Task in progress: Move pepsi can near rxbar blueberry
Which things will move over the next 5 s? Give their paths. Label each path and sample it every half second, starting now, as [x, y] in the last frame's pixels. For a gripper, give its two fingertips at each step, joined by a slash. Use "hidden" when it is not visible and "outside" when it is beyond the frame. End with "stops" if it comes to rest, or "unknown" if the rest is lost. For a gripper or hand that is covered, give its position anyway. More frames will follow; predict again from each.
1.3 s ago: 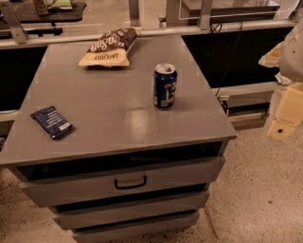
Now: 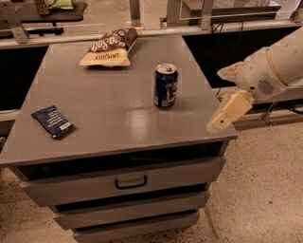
blue pepsi can: [165, 86] [165, 86] [165, 86] [165, 86] [164, 86] [173, 75] [171, 71] [154, 71] [127, 77] [103, 88] [91, 93]
robot gripper: [209, 129]/[218, 73] [188, 119]/[200, 70] [171, 113]/[184, 68] [161, 106]/[173, 68] [152, 94]/[160, 73] [160, 79]/[168, 59] [158, 74]/[166, 56] [142, 74]/[150, 56] [114, 80]/[122, 62] [89, 90]/[98, 72] [77, 96]/[85, 77]

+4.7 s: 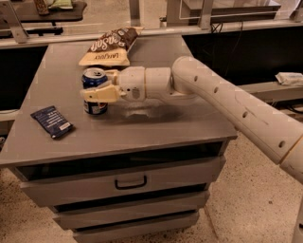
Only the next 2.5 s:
blue pepsi can: [95, 91] [88, 94] [82, 96] [76, 99] [73, 100] [73, 100]
robot gripper: [81, 94]/[90, 75] [74, 97]/[83, 78] [67, 100]/[76, 80] [65, 106]/[76, 79] [72, 118]/[87, 73] [91, 111]/[107, 61]

